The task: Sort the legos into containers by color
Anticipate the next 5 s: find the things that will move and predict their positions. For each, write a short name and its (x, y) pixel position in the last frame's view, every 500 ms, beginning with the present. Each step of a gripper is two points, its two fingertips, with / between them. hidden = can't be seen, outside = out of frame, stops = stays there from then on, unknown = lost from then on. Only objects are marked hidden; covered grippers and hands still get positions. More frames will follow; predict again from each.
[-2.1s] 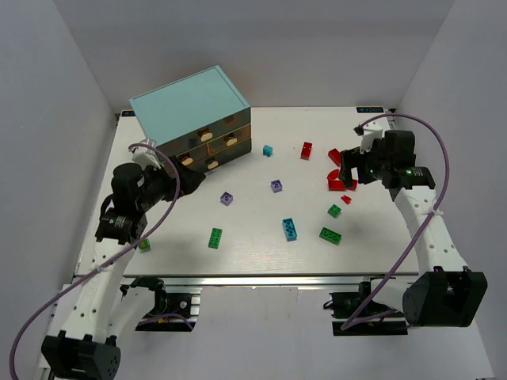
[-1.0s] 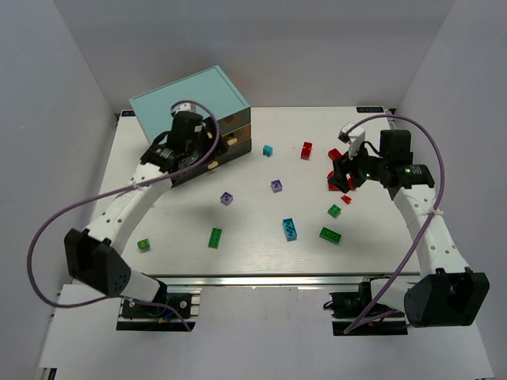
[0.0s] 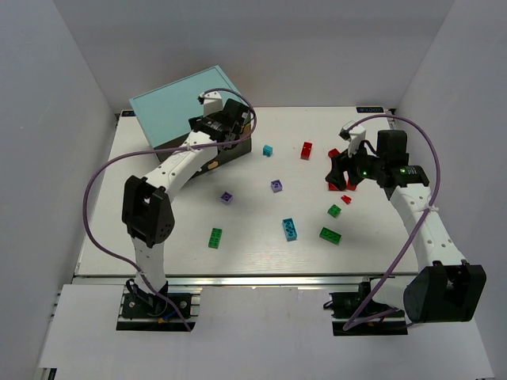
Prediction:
clear drawer with gold handle: (193, 115) (194, 116) (198, 123) (202, 131) stops
rounded red lego piece: hidden hidden hidden (334, 175) (334, 175) (334, 175) (333, 173) (328, 168) (307, 153) (259, 116) (229, 117)
robot's left gripper: (198, 142)/(219, 136) (199, 138)/(210, 135) (206, 146)/(217, 143) (214, 158)/(227, 155) (223, 172)/(245, 167) (206, 196)/(228, 189) (200, 216)/(222, 207) stops
robot's right gripper: (326, 178)/(341, 167) (328, 177)/(342, 167) (327, 179)/(342, 168) (325, 183)/(343, 171) (332, 184)/(344, 179) (329, 165)/(345, 167) (327, 172)/(341, 176) (333, 175)/(334, 175) (310, 159)/(310, 159) (266, 112)/(266, 112) (239, 116)/(239, 116)

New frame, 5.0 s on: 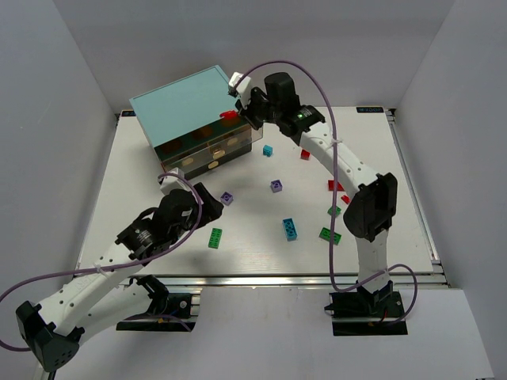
rounded red lego piece: (229, 115) (234, 134) (234, 135) (234, 135) (234, 135) (234, 135) (234, 135) (234, 135) hidden (234, 135) (234, 135)
stepped red lego brick: (307, 150) (307, 150) (307, 150) (307, 150) (307, 150) hidden hidden (317, 128) (318, 115) (255, 109) hidden
robot's left gripper: (201, 214)/(222, 205) (207, 212)/(229, 204) (252, 191)/(263, 190) (289, 157)/(309, 160) (291, 156)/(311, 163) (293, 152)/(312, 157) (301, 149)/(309, 150) (300, 152)/(308, 155) (310, 116)/(319, 119) (248, 112)/(258, 113) (222, 130)/(232, 133)
robot's right gripper: (239, 114)/(239, 114) (240, 120)/(245, 110) (295, 110)/(296, 109) (332, 176)/(348, 176) (336, 179)/(351, 178) (339, 180)/(353, 179) (341, 180)/(355, 180) (341, 180)/(355, 179) (341, 186)/(355, 184) (341, 198)/(352, 192) (343, 193)/(354, 185)

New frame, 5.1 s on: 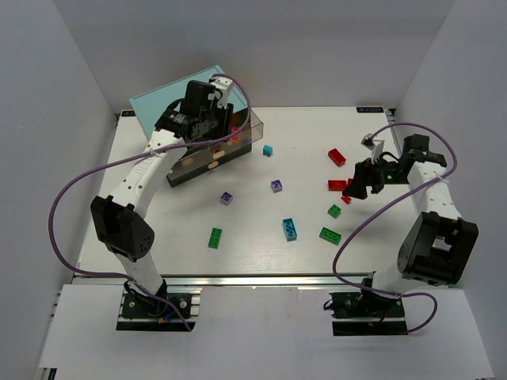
long red lego brick: (337, 185) (337, 185) (337, 185) (337, 185) (337, 185) (327, 175) (270, 118) (234, 113) (229, 130) (223, 135) (223, 135)
robot's left gripper: (219, 130)/(230, 133) (205, 125)/(228, 129) (204, 129)/(228, 130) (205, 156)/(227, 153) (206, 162)/(227, 159) (204, 170)/(225, 167) (198, 183)/(220, 179) (195, 187)/(216, 183) (197, 189)/(217, 184) (201, 188)/(220, 184) (208, 188)/(227, 185)
robot's right gripper: (343, 193)/(354, 184) (344, 195)/(353, 179) (345, 193)/(348, 175) (337, 191)/(337, 174) (334, 190)/(333, 179) (328, 187)/(327, 179) (262, 121)/(263, 111) (228, 117)/(229, 106) (227, 126)/(230, 107) (286, 95)/(292, 90) (323, 148)/(342, 142)

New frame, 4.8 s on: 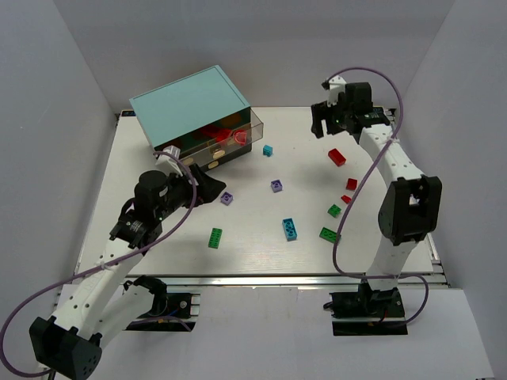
long red lego brick: (337, 157) (334, 154) (322, 141) (301, 127) (234, 106) (231, 125) stops
robot's left gripper: (205, 188)/(224, 184) (209, 189)/(228, 184) (211, 190)/(230, 185) (210, 201)/(228, 196) (207, 202)/(225, 197) (208, 203)/(225, 198) (218, 198)/(229, 195) (260, 181)/(270, 180) (314, 180)/(327, 181) (320, 182)/(335, 180) (305, 189)/(320, 186)
robot's right gripper: (312, 129)/(332, 122) (327, 160)/(345, 153) (335, 160)/(339, 157) (292, 122)/(296, 114) (229, 111)/(231, 101) (225, 123)/(230, 104) (284, 98)/(284, 98) (344, 158)/(361, 158) (356, 165)/(365, 167) (354, 179)/(368, 182) (348, 183)/(363, 186)

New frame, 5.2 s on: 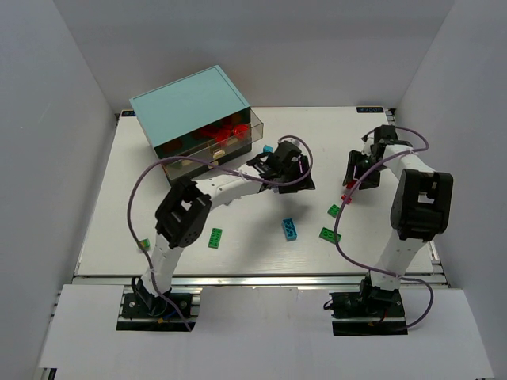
square red lego brick: (352, 184) (353, 184) (312, 132) (257, 111) (230, 121) (238, 134) stops
tiny red lego brick: (346, 199) (346, 199) (346, 199) hidden hidden (346, 199) (346, 199) (346, 199) (344, 198) (326, 164) (262, 119)
robot's left gripper: (298, 190)/(314, 187) (270, 188)/(289, 187) (231, 190)/(251, 187) (214, 208)/(234, 203) (212, 212)/(232, 205) (230, 206)/(242, 203) (241, 208)/(258, 205) (228, 210)/(247, 206) (219, 217)/(238, 211) (212, 224)/(231, 218) (208, 227)/(227, 220)
robot's right gripper: (344, 184)/(360, 188) (348, 184)/(357, 186) (325, 150)/(331, 146) (236, 102)/(240, 94) (225, 122)/(233, 111) (272, 112)/(272, 112) (335, 183)/(347, 176) (348, 204)/(357, 198) (348, 203)/(350, 201) (330, 170)/(332, 168) (259, 116)/(260, 112)

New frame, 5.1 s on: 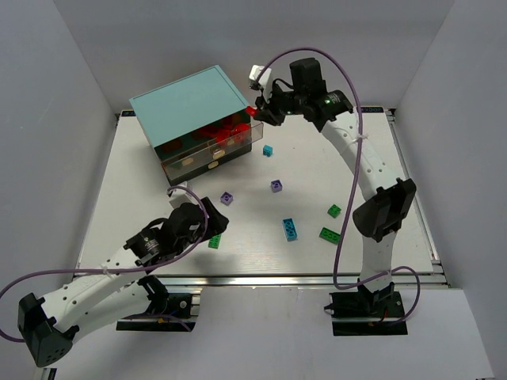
clear drawer with gold handle: (203, 132) (203, 132) (203, 132) (202, 131) (197, 122) (193, 115) stops
tiny red lego brick: (250, 111) (239, 121) (253, 135) hidden hidden hidden hidden hidden hidden hidden hidden
robot's left gripper: (208, 227)/(227, 219) (208, 228)/(227, 220) (211, 226)/(225, 221) (215, 225)/(220, 223) (212, 224)/(220, 221) (213, 223)/(218, 221) (204, 203)/(215, 198) (192, 172)/(209, 166) (175, 171)/(193, 166) (177, 168)/(193, 163) (180, 165)/(195, 160)
robot's right gripper: (254, 117)/(255, 113) (235, 126)/(238, 118) (239, 128)/(240, 127) (240, 149)/(240, 149) (231, 129)/(231, 129) (228, 129)/(228, 129) (271, 142)/(281, 129) (291, 159)/(299, 150) (295, 158)/(302, 149) stops

